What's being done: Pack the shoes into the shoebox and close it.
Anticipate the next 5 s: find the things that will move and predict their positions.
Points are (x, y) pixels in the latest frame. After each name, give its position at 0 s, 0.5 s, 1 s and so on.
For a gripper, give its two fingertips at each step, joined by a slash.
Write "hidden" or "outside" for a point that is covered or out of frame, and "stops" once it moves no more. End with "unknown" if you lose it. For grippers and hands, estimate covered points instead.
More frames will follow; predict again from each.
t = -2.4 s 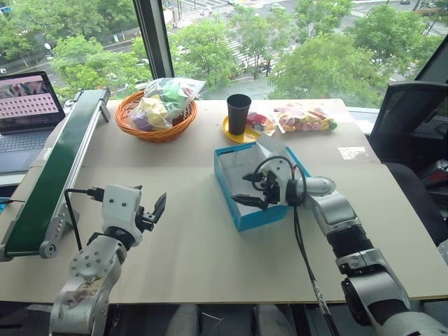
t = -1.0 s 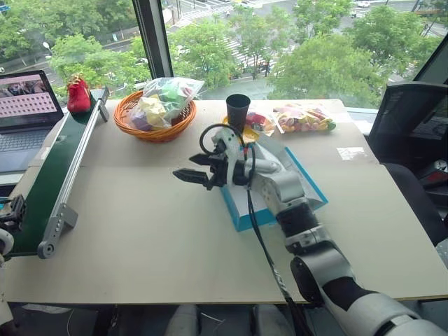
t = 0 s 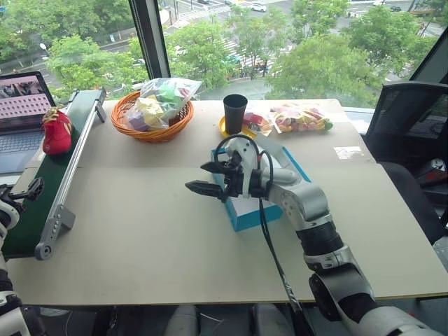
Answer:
red shoe: (57, 132) (44, 158) (30, 186) (54, 183) (124, 148) (193, 113) (207, 105) (207, 103) (232, 120) (254, 168) (262, 181)
blue shoebox with hinged lid: (260, 183) (260, 183) (260, 183) (260, 183) (260, 183) (260, 183) (260, 183) (260, 183) (260, 183) (268, 182) (274, 183)
left gripper: (0, 181)/(41, 178) (4, 184)/(37, 182) (8, 186)/(32, 185) (39, 175)/(59, 175) (110, 141)/(128, 144) (180, 107)/(198, 113) (194, 99)/(212, 104) (193, 97)/(212, 99) (172, 145)/(193, 149) (179, 176)/(198, 185) (186, 186)/(206, 195)
right gripper: (200, 167)/(185, 184) (200, 167)/(186, 185) (200, 167)/(186, 186) (203, 156)/(189, 174) (210, 131)/(196, 144) (218, 105)/(204, 114) (218, 101)/(207, 107) (217, 101)/(208, 108) (241, 116)/(237, 122) (263, 158)/(261, 165) (262, 173)/(258, 180)

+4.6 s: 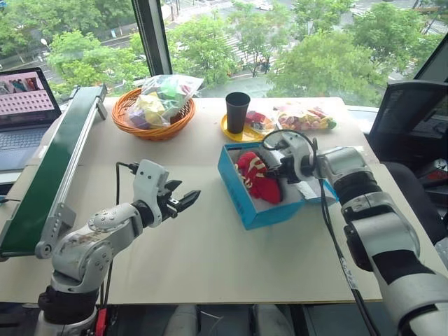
red shoe: hidden hidden (56, 82) (65, 98) (58, 115) (45, 135) (32, 160) (26, 176) (29, 185) (32, 194) (84, 157)
left gripper: (182, 181)/(201, 190) (181, 187)/(201, 195) (129, 187)/(166, 191) (1, 189)/(92, 185) (3, 206)/(50, 203) (0, 202)/(13, 201) outside outside outside (0, 209)/(21, 218) (56, 171)/(77, 181)
right gripper: (267, 168)/(265, 174) (260, 166)/(254, 174) (239, 142)/(226, 154) (190, 151)/(177, 171) (178, 163)/(166, 187) (176, 163)/(164, 187) (179, 163)/(166, 186) (182, 162)/(169, 185) (185, 162)/(172, 185) (188, 162)/(176, 184) (197, 159)/(184, 164)

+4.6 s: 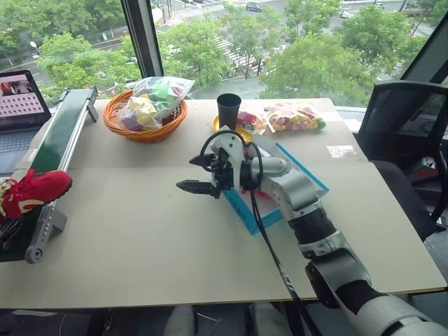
red shoe: (31, 194) (98, 147) (167, 117) (174, 121) (182, 125) (202, 120) (221, 113) (262, 131) (278, 155) (280, 161) (267, 166)
left gripper: (0, 209)/(20, 218) (70, 162)/(91, 172) (139, 130)/(161, 141) (147, 134)/(168, 144) (155, 139)/(176, 147) (163, 149)/(186, 159) (167, 161)/(193, 174) (170, 186)/(194, 202) (176, 195)/(200, 211) (176, 200)/(201, 215) (174, 203)/(199, 218)
right gripper: (188, 162)/(176, 184) (199, 158)/(187, 159) (212, 148)/(200, 132) (213, 150)/(204, 140) (215, 151)/(208, 148) (225, 120)/(220, 124) (240, 103)/(236, 106) (271, 109)/(267, 114) (283, 128)/(278, 135) (284, 135)/(279, 143) (270, 142)/(265, 149)

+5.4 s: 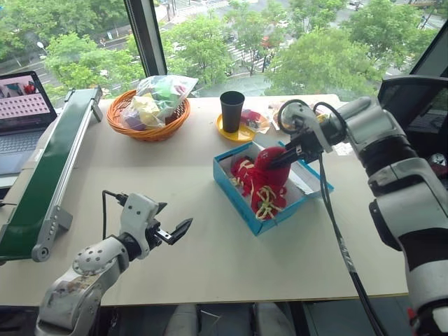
red shoe: (255, 178) (253, 181) (247, 184) (246, 185) (243, 185) (244, 186) (246, 186) (251, 185) (248, 185) (246, 185) hidden
red shoe: (270, 182) (259, 192) (242, 196) (238, 196) (236, 196) (236, 197) (238, 198) (245, 198) (242, 198) (239, 197) hidden
blue shoebox with hinged lid: (267, 186) (264, 188) (259, 191) (258, 192) (258, 192) (258, 192) (259, 192) (262, 192) (262, 190) (262, 188) (253, 192)
left gripper: (167, 203)/(193, 218) (166, 204)/(193, 218) (166, 203)/(193, 217) (170, 199)/(195, 216) (170, 200)/(192, 221) (169, 189)/(192, 210) (184, 180)/(205, 204) (204, 183)/(218, 210) (205, 181)/(218, 209) (206, 179)/(217, 208) (189, 185)/(200, 213)
right gripper: (272, 160)/(267, 167) (250, 171)/(253, 180) (227, 160)/(218, 175) (241, 138)/(235, 153) (232, 159)/(236, 168) (223, 174)/(230, 186) (247, 183)/(252, 193) (298, 184)/(293, 188) (301, 188)/(297, 191) (305, 192)/(301, 195) (286, 184)/(281, 187)

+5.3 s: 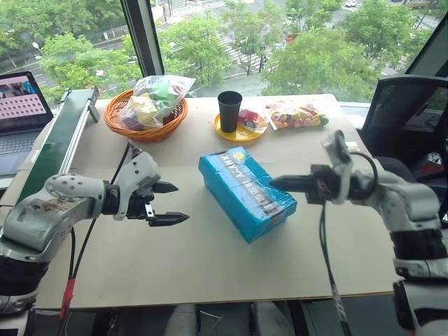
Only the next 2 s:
left gripper: (178, 189)/(190, 216) (183, 191)/(198, 217) (182, 195)/(199, 219) (159, 207)/(183, 219) (139, 220)/(168, 221)
right gripper: (274, 179)/(269, 183) (232, 186)/(227, 192) (243, 173)/(239, 183) (289, 185)/(277, 191) (311, 202)/(293, 202)

